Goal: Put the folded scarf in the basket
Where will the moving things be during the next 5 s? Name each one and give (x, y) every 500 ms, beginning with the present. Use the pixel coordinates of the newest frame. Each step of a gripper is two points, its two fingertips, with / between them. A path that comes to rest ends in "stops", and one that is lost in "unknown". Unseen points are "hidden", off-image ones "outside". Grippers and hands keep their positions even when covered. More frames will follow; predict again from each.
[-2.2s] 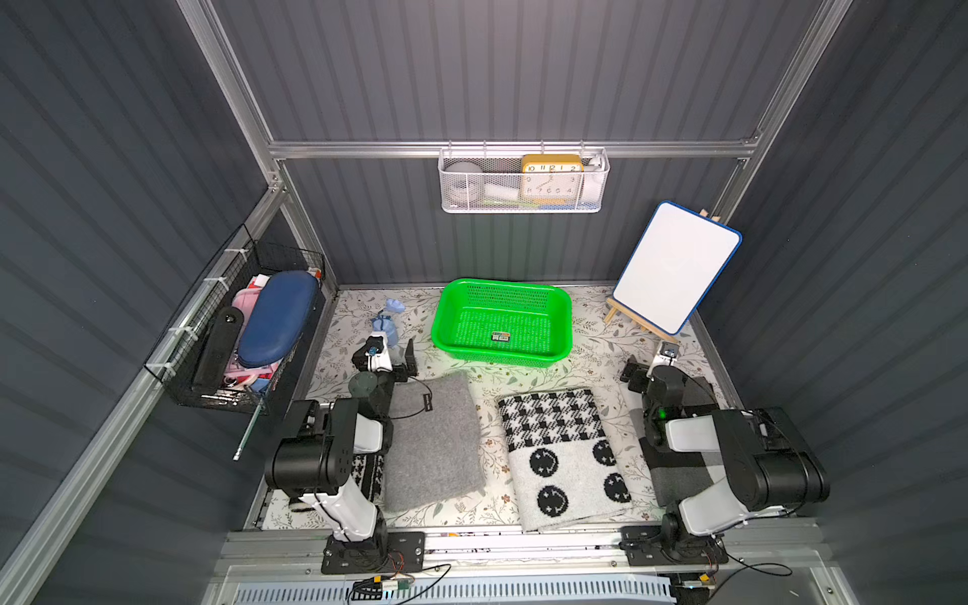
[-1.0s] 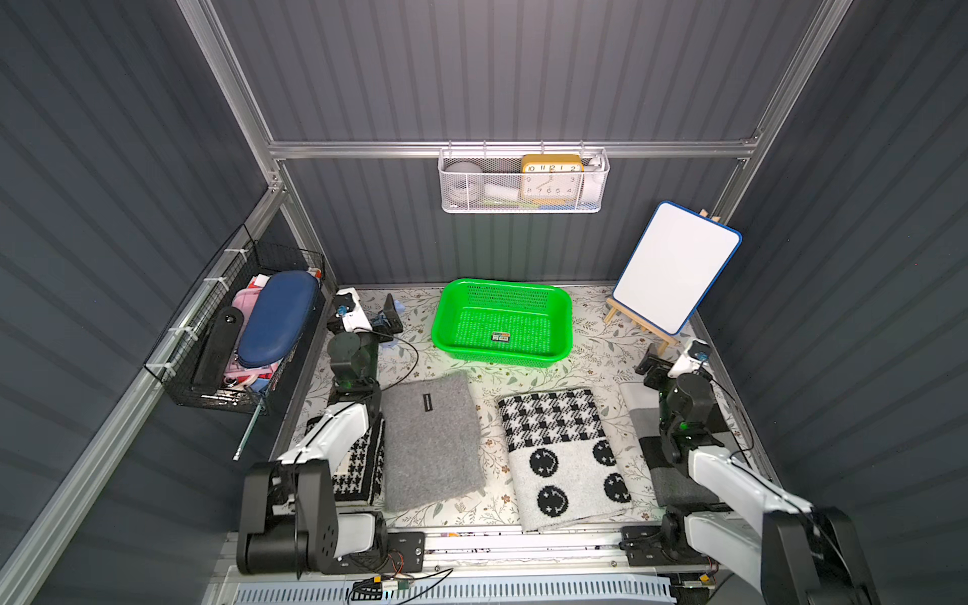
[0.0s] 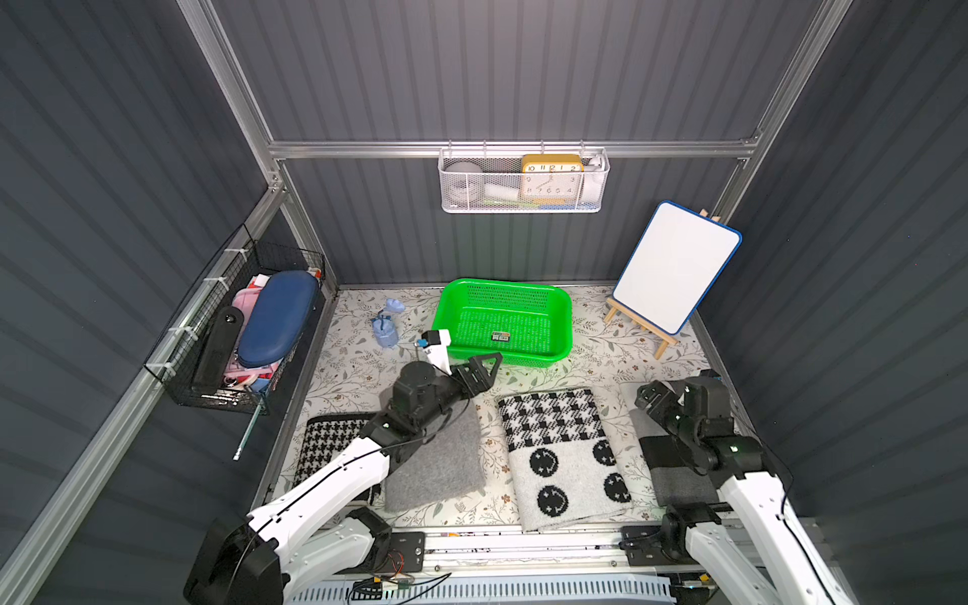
smiley and houndstooth scarf: (563, 455) (563, 455) (563, 455) (563, 455) (564, 451) (558, 433) stops
green plastic basket: (502, 322) (502, 322) (502, 322) (502, 322) (503, 320) (507, 309) stops
robot's left gripper: (473, 362)/(498, 354) (515, 418)/(542, 407) (514, 438)/(540, 422) (507, 447)/(532, 429) (521, 431)/(532, 425) (546, 366)/(566, 359) (518, 367)/(541, 359) (514, 434)/(539, 424) (510, 466)/(537, 450) (521, 463)/(549, 444) (508, 398)/(535, 382)
robot's right gripper: (639, 390)/(670, 413) (614, 392)/(637, 413) (580, 412)/(609, 426) (577, 421)/(602, 432) (586, 431)/(600, 438) (594, 447)/(609, 456) (609, 436)/(628, 446) (591, 395)/(610, 402) (584, 404)/(603, 411) (584, 414)/(602, 421) (582, 440)/(599, 449)

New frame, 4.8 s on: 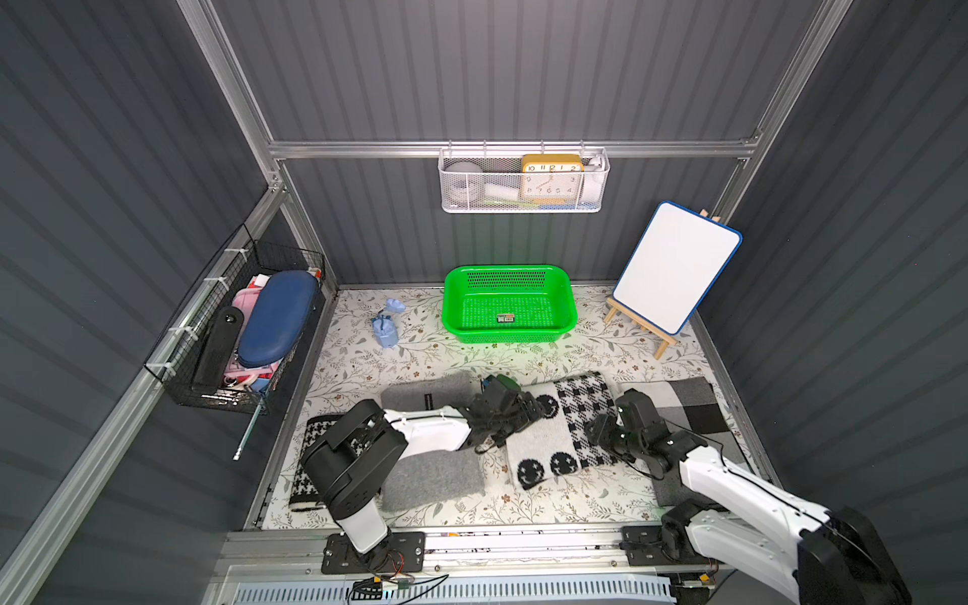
smiley and houndstooth scarf: (560, 428) (560, 425) (560, 423) (560, 423) (559, 424) (557, 427) (557, 404) (542, 326) (512, 284) (513, 293) (518, 312)
robot's left gripper: (518, 428)/(544, 410) (500, 389)/(529, 375) (496, 406)/(527, 395) (499, 408)/(529, 398) (508, 410)/(530, 402) (519, 408)/(520, 408) (523, 388)/(524, 388) (494, 308)/(495, 307) (472, 277)/(474, 276) (475, 284)/(476, 283) (482, 308)/(484, 307)
robot's right gripper: (585, 429)/(602, 438) (598, 433)/(624, 445) (605, 418)/(628, 437) (603, 424)/(629, 444) (593, 421)/(613, 437) (597, 429)/(598, 430) (602, 420)/(604, 422) (578, 324)/(580, 325) (547, 278)/(549, 279) (548, 295)/(550, 296) (556, 316)/(558, 316)

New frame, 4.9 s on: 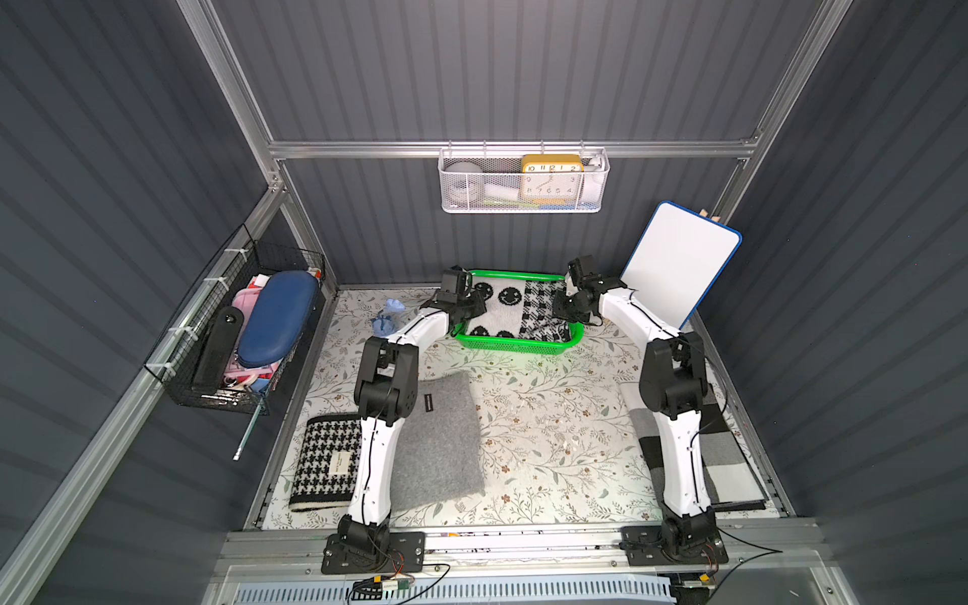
plain gray folded scarf: (431, 440) (431, 440) (431, 440) (431, 440) (431, 440) (431, 440) (431, 440) (467, 443) (508, 449) (516, 451) (516, 451)
robot's left gripper: (481, 304)/(483, 303) (487, 312)/(488, 312) (486, 310)/(487, 310) (473, 314)/(497, 306) (475, 292)/(504, 284) (452, 359)/(481, 352) (434, 397)/(463, 383) (439, 394)/(467, 381) (449, 395)/(477, 382) (449, 415)/(477, 402) (445, 447)/(473, 430)
robot's right gripper: (555, 314)/(557, 314) (563, 329)/(565, 329) (561, 322)/(563, 323) (557, 323)/(574, 326) (548, 333)/(568, 336) (490, 405)/(510, 405) (457, 410)/(475, 412) (497, 421)/(497, 421) (577, 440)/(599, 449) (562, 403)/(583, 409) (549, 416)/(569, 419)

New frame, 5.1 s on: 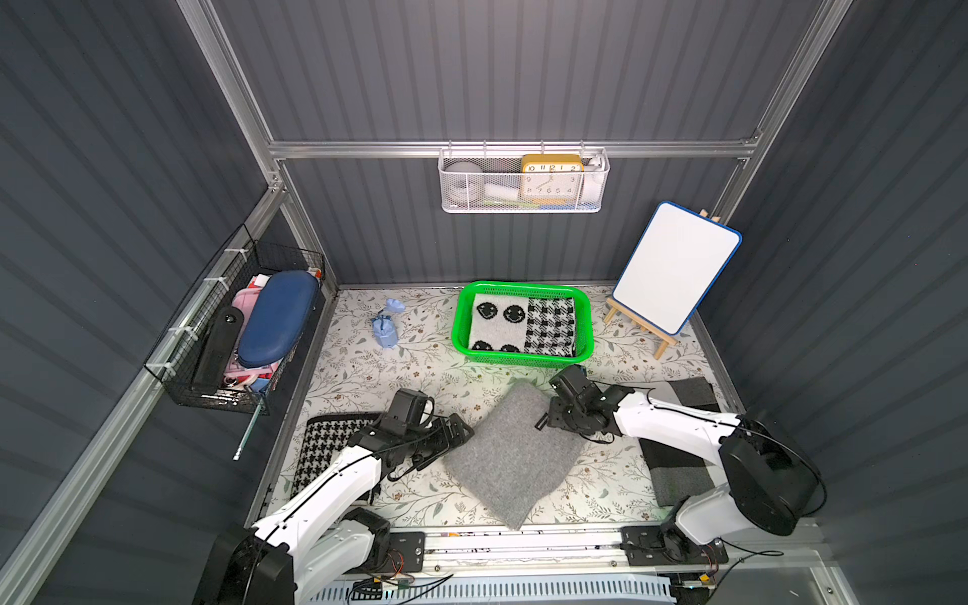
plain gray folded scarf: (516, 451) (516, 451) (520, 449) (514, 440) (514, 440) (514, 440) (513, 439) (511, 436) (510, 434) (527, 390) (544, 331)
robot's left gripper: (442, 449)/(471, 432) (442, 464)/(470, 446) (458, 455)/(471, 445) (453, 408)/(479, 390) (439, 408)/(467, 391) (442, 439)/(469, 423) (449, 443)/(473, 429) (458, 441)/(471, 432) (467, 419)/(469, 418) (480, 372)/(481, 371) (494, 312)/(496, 312)
robot's right gripper: (549, 416)/(569, 419) (552, 418)/(571, 421) (555, 421)/(573, 425) (554, 449)/(574, 453) (567, 419)/(590, 428) (553, 423)/(575, 432) (548, 423)/(569, 432) (539, 425)/(553, 430) (552, 425)/(553, 426) (579, 391)/(581, 392) (597, 333)/(598, 334)

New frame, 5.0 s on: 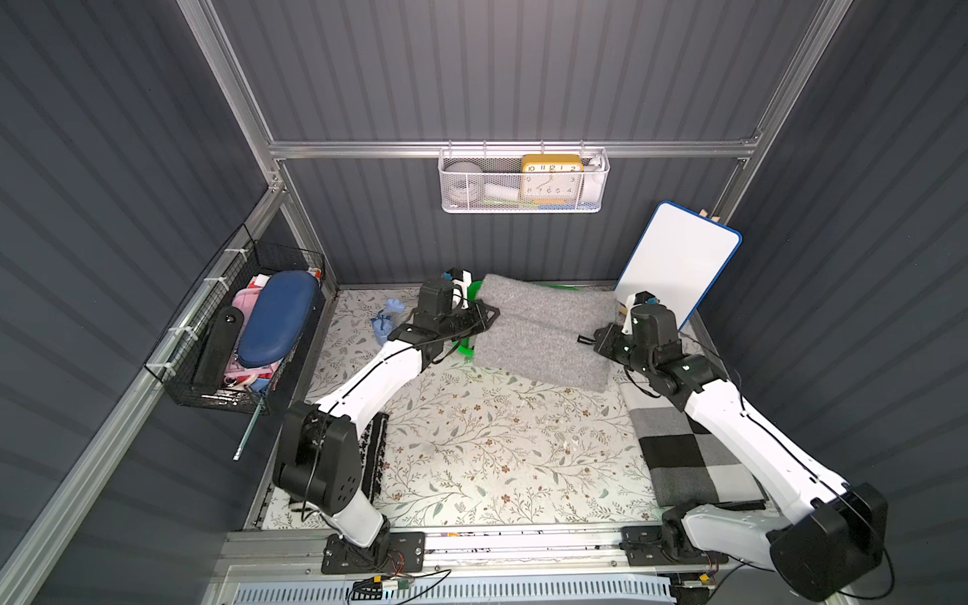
plain gray folded scarf: (544, 331) (534, 309) (529, 313) stops
black and gray checkered scarf: (690, 443) (690, 443) (690, 443) (690, 443) (690, 443) (690, 443) (690, 443) (679, 443) (638, 440) (638, 440) (604, 441)
robot's left gripper: (494, 312)/(496, 312) (489, 292)/(491, 291) (485, 300)/(487, 299) (470, 300)/(494, 291) (470, 294)/(498, 285) (487, 356)/(514, 349) (471, 378)/(497, 372) (468, 387)/(495, 378) (465, 392)/(491, 382) stops
robot's right gripper: (597, 333)/(598, 334) (580, 308)/(581, 309) (569, 313)/(571, 314) (563, 308)/(579, 314) (594, 321)/(615, 328) (624, 407)/(647, 421) (639, 427)/(660, 443) (640, 439)/(640, 439) (571, 412)/(584, 423) (595, 448)/(613, 456) (594, 477)/(594, 477)

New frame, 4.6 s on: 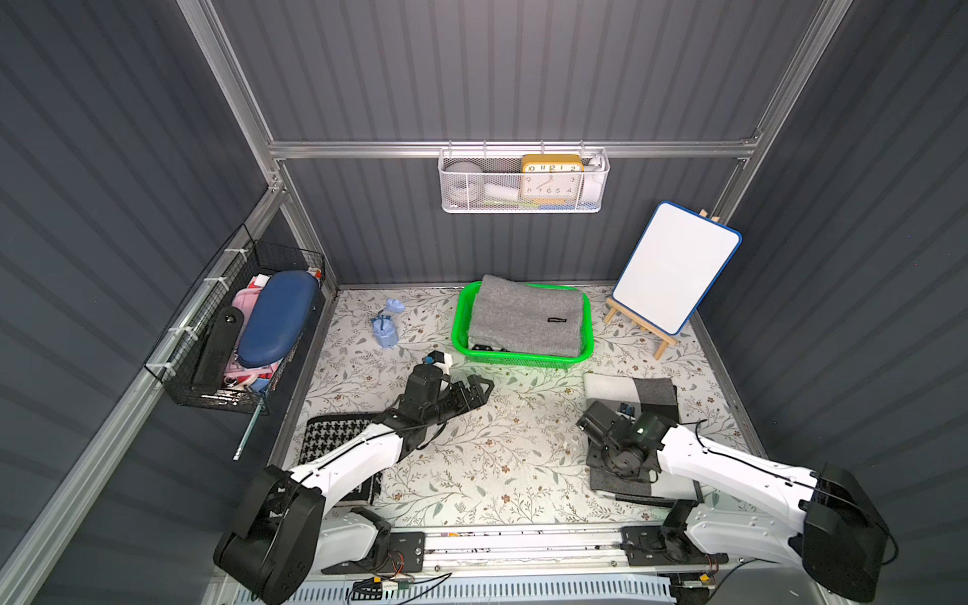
black and gray checkered scarf: (638, 440) (592, 442) (546, 443) (546, 443) (546, 443) (536, 444) stops
robot's left gripper: (466, 395)/(492, 384) (458, 399)/(484, 387) (449, 411)/(474, 396) (458, 428)/(482, 413) (466, 440)/(488, 426) (483, 412)/(506, 399) (466, 405)/(493, 393) (463, 421)/(489, 411) (469, 422)/(489, 414) (476, 422)/(490, 416) (485, 417)/(485, 417)
robot's right gripper: (593, 458)/(612, 466) (582, 473)/(582, 473) (485, 406)/(495, 410) (578, 426)/(588, 430) (585, 440)/(592, 443) (568, 467)/(576, 470) (593, 437)/(613, 452) (589, 431)/(609, 444) (581, 423)/(600, 435) (573, 418)/(589, 429) (579, 430)/(580, 430)

